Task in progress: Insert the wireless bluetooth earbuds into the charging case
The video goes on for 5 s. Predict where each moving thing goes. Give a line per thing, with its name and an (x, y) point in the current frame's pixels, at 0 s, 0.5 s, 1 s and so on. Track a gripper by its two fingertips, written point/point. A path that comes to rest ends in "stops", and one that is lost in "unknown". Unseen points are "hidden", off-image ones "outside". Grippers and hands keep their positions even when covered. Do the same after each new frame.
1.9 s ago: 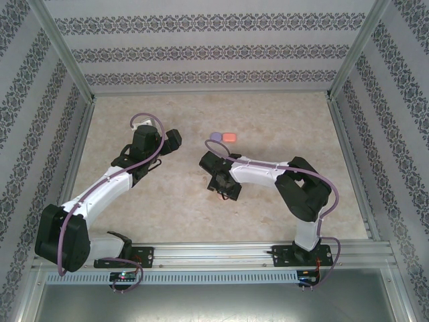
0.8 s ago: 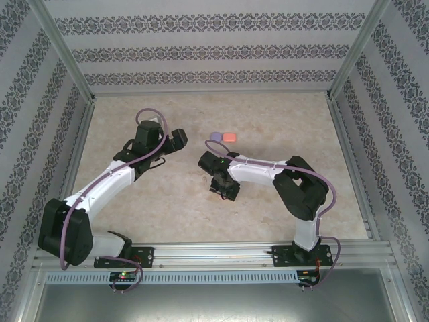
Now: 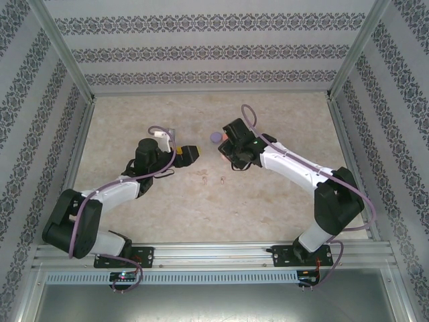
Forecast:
pink round charging case: (226, 154) (219, 148) (219, 147) (219, 146) (219, 144) stops
robot's left gripper: (185, 148)/(199, 148) (199, 151)/(209, 151) (211, 147)/(218, 147) (217, 146)/(221, 147) (219, 144)/(221, 144) (218, 147)/(220, 148) (221, 144)/(223, 145) (223, 147)/(224, 148) (221, 147)/(222, 148) (221, 145)/(222, 146) (222, 143)/(223, 144)
robot's right gripper: (223, 149)/(231, 157) (217, 140)/(223, 149) (216, 139)/(222, 148) (216, 138)/(222, 147) (216, 136)/(221, 145) (231, 122)/(245, 139) (233, 143)/(248, 147) (228, 145)/(241, 147) (230, 144)/(242, 146) (237, 144)/(248, 147) (229, 145)/(236, 146)

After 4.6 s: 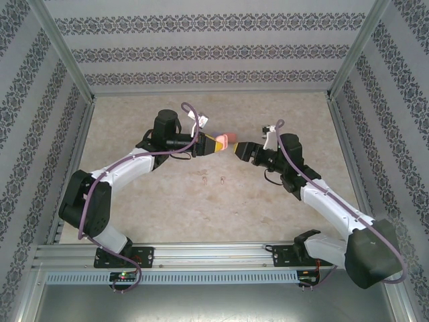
pink round charging case: (222, 142) (222, 142) (222, 142) (222, 141) (223, 139) (225, 135) (225, 131) (225, 138) (219, 142) stops
robot's left gripper: (221, 144)/(222, 145) (222, 142)/(223, 144) (222, 143)/(223, 144) (222, 143)/(223, 144) (222, 143)/(223, 144) (212, 134)/(219, 138) (208, 121)/(218, 129) (211, 137)/(218, 143) (213, 140)/(218, 145) (214, 141)/(218, 145) (215, 143)/(218, 146)
robot's right gripper: (234, 145)/(244, 147) (228, 144)/(235, 145) (226, 143)/(231, 144) (225, 142)/(227, 142) (226, 143)/(226, 143) (230, 136)/(230, 136) (231, 131)/(231, 130) (230, 137)/(231, 137) (223, 139)/(223, 139) stops

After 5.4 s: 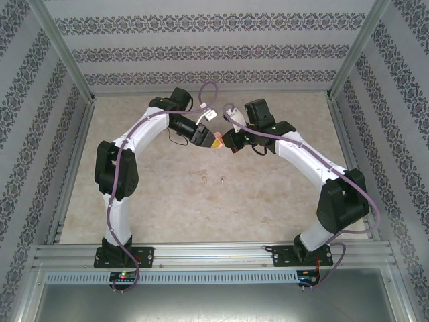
pink round charging case: (218, 141) (215, 142) (205, 133) (188, 120) (171, 110) (160, 104) (162, 105) (163, 106) (164, 107) (166, 109) (178, 119)
robot's left gripper: (217, 144)/(219, 146) (217, 145)/(218, 146) (206, 138)/(208, 139) (190, 121)/(193, 123) (171, 105)/(174, 106) (160, 105)/(164, 105) (163, 107)/(167, 108) (165, 108)/(168, 109) (166, 108)/(169, 109) (168, 111)/(171, 112) (177, 119)/(180, 121)
robot's right gripper: (222, 139)/(222, 139) (223, 137)/(228, 134) (235, 135)/(248, 132) (221, 161)/(234, 160) (204, 171)/(215, 171) (202, 175)/(212, 175) (201, 177)/(210, 177) (202, 178)/(210, 178) (204, 178)/(209, 178) (207, 174)/(210, 174) (217, 144)/(221, 143)

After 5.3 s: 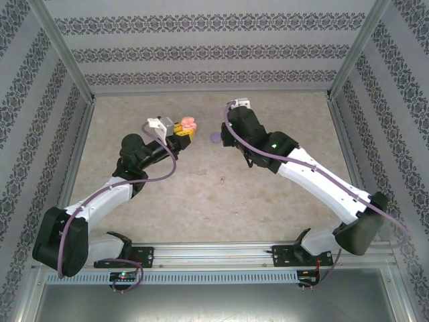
pink round charging case: (188, 124) (198, 124) (208, 124) (218, 123) stops
robot's left gripper: (190, 126)/(193, 129) (215, 136)/(217, 140) (221, 126)/(223, 130) stops
robot's right gripper: (227, 124)/(231, 124) (233, 109)/(238, 108) (230, 115)/(234, 113) (223, 117)/(227, 115) (218, 119)/(222, 118) (220, 118)/(223, 117) (220, 117)/(223, 116) (221, 115)/(224, 114) (218, 115)/(221, 114) (219, 119)/(222, 118) (219, 120)/(221, 119)

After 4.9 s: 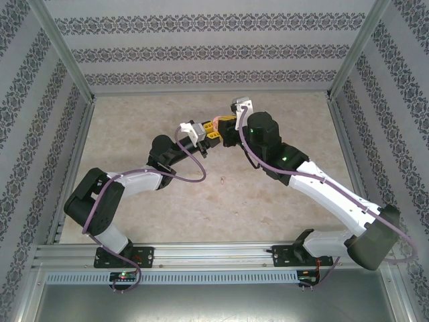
robot's right gripper: (219, 119)/(221, 118) (219, 121)/(221, 120) (218, 120)/(221, 119) (222, 115)/(225, 115) (223, 117)/(226, 117) (222, 119)/(224, 118) (224, 120)/(226, 119) (223, 121)/(224, 121) (221, 125)/(222, 124) (216, 127)/(223, 125) (211, 126)/(228, 122)

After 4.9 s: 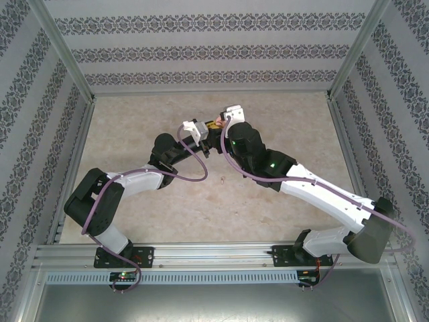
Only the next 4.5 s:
robot's right gripper: (213, 126)/(226, 122) (210, 123)/(234, 120) (225, 112)/(250, 112) (235, 119)/(248, 119) (227, 118)/(228, 118) (216, 119)/(216, 119) (217, 118)/(218, 118) (219, 120)/(219, 120) (224, 121)/(224, 121) (244, 126)/(248, 127)

